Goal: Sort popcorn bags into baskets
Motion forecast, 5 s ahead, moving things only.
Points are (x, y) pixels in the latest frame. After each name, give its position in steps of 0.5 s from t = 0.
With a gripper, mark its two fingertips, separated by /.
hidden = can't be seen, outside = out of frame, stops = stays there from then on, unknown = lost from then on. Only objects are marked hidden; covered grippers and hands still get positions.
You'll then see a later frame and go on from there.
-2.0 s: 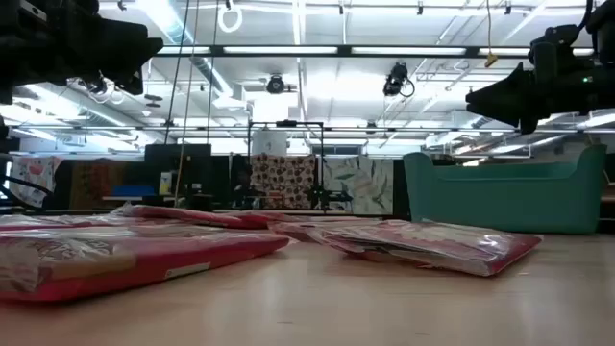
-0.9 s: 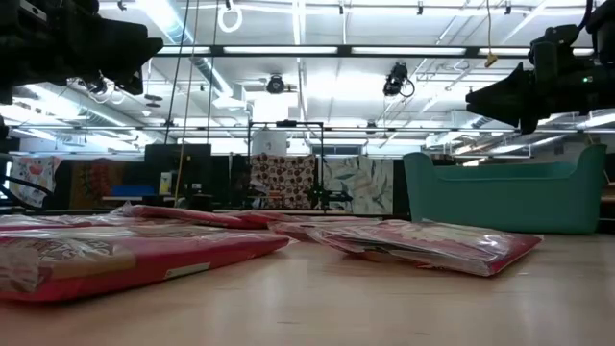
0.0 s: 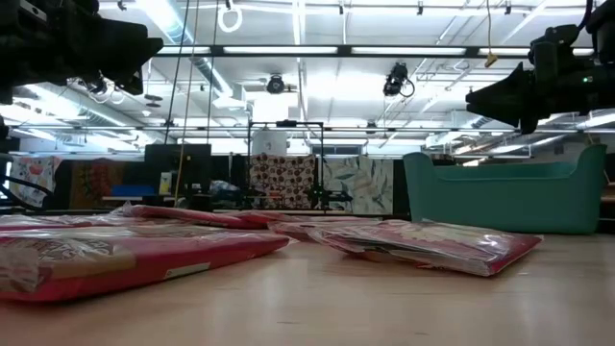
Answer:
red popcorn bag: (258, 219) (258, 219) (258, 219) (258, 219) (258, 219) (258, 219) (258, 219) (258, 219) (255, 219) (253, 218) (255, 196)
robot's left gripper: (161, 43)/(148, 31) (160, 30)/(147, 17) (158, 8)/outside (172, 34)/(167, 22) (174, 40)/(169, 27) (181, 82)/(180, 72) (182, 87)/(182, 78) stops
robot's right gripper: (464, 99)/(466, 108) (464, 100)/(466, 107) (467, 73)/(468, 86) (452, 62)/(452, 76) (385, 75)/(388, 83) (326, 106)/(329, 110) (276, 159)/(281, 155) (252, 208)/(255, 191) (250, 226)/(251, 207) (251, 220)/(252, 212) (249, 178)/(249, 178)

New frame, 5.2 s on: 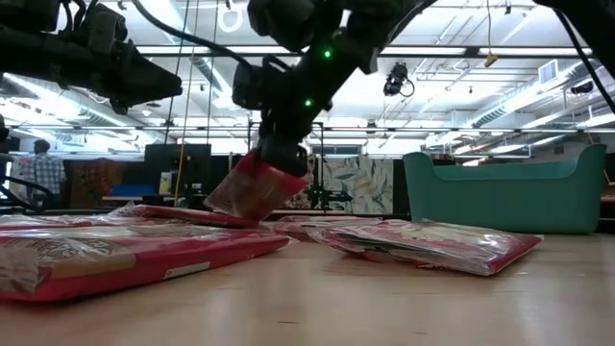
red popcorn bag: (256, 187) (279, 165) (332, 120) (391, 82) (427, 87) (466, 113) (486, 129) (503, 140) (516, 163) (512, 178) hidden
robot's right gripper: (256, 157)/(256, 156) (282, 114)/(282, 114) (338, 67)/(338, 66) (393, 34)/(392, 33) (424, 33)/(424, 33) (455, 68)/(455, 67) (469, 88)/(470, 88) (488, 110)/(488, 110) (482, 146)/(482, 146) (480, 155)/(483, 154) (472, 149)/(485, 147)

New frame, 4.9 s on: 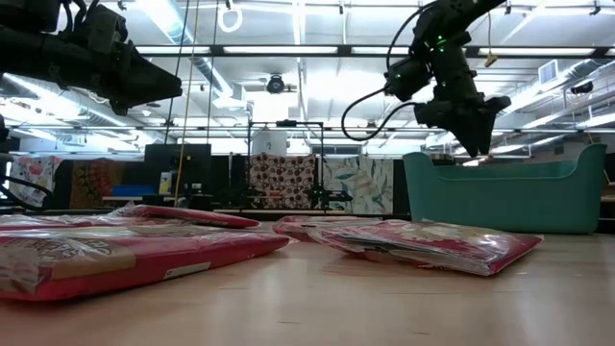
red popcorn bag: (327, 223) (327, 223) (327, 223) (327, 223) (327, 223) (327, 223) (334, 183) (342, 143) (377, 114) (445, 104) (480, 107)
robot's left gripper: (181, 91)/(182, 83) (181, 90)/(182, 82) (181, 90)/(182, 82) (177, 109)/(178, 103) (169, 116)/(174, 113) stops
robot's right gripper: (475, 155)/(486, 153) (388, 113)/(395, 113) (321, 143)/(327, 143) (303, 201)/(307, 194) (298, 218)/(303, 210) (311, 224)/(313, 220) (317, 188)/(317, 188) (331, 101)/(331, 101) (378, 59)/(378, 59) (439, 48)/(439, 48) (477, 59)/(477, 60)

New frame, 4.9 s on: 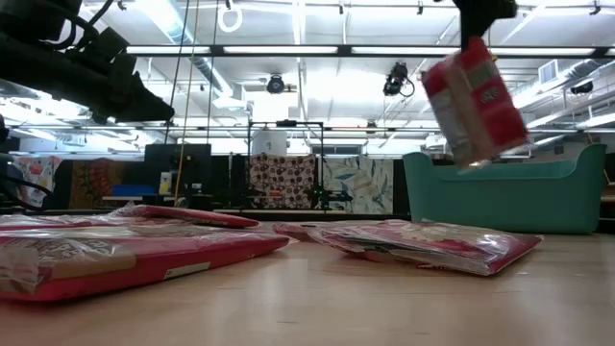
red popcorn bag: (474, 104) (507, 122) (535, 146) (533, 164) hidden hidden hidden hidden hidden hidden hidden
robot's right gripper: (467, 53)/(467, 53) (504, 79)/(504, 79) (539, 115)/(539, 115) (528, 135)/(529, 135) (482, 145)/(484, 145) (419, 126)/(431, 130) (346, 115)/(354, 124) (337, 152)/(340, 158) (282, 207)/(288, 201) (262, 210)/(271, 203) (281, 236)/(288, 226)

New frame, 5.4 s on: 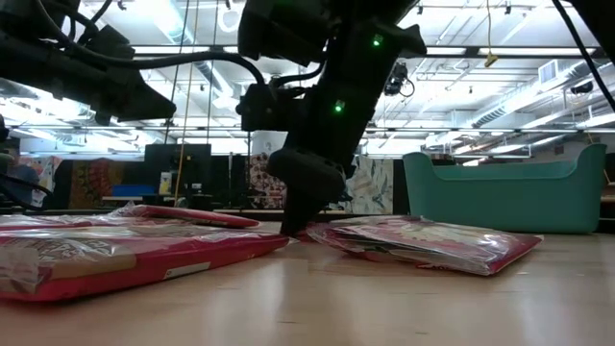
red popcorn bag: (359, 229) (393, 178) (428, 127) (464, 101) (472, 89) (517, 123) (542, 154) hidden hidden hidden hidden
robot's right gripper: (288, 237)/(289, 236) (336, 131)/(336, 131) (395, 73)/(395, 73) (440, 56)/(440, 56) (452, 43)/(452, 43) (504, 83)/(504, 83) (537, 126)/(538, 126) (497, 131)/(506, 130) (422, 93)/(431, 98) (369, 98)/(376, 106) (332, 130)/(328, 139)

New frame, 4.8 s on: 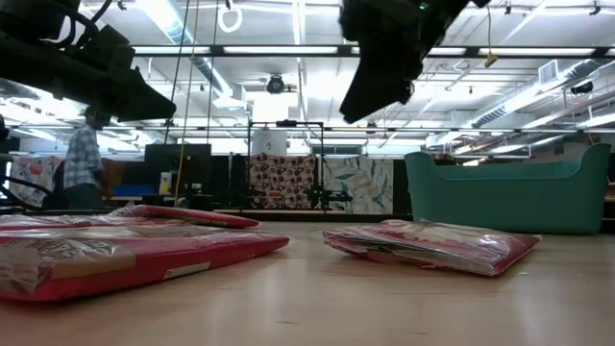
red popcorn bag: (434, 246) (434, 246) (434, 246) (455, 236) (480, 223) (502, 189) (509, 132) (487, 118) (495, 115) (513, 144) (520, 171)
robot's right gripper: (341, 114)/(345, 123) (322, 171)/(314, 178) (328, 215)/(316, 216) (335, 252)/(321, 246) (349, 250)/(348, 249) (387, 139)/(387, 139) (444, 86)/(444, 86) (430, 86)/(430, 86) (437, 70)/(437, 70) (471, 119)/(471, 119) (468, 157)/(467, 156)

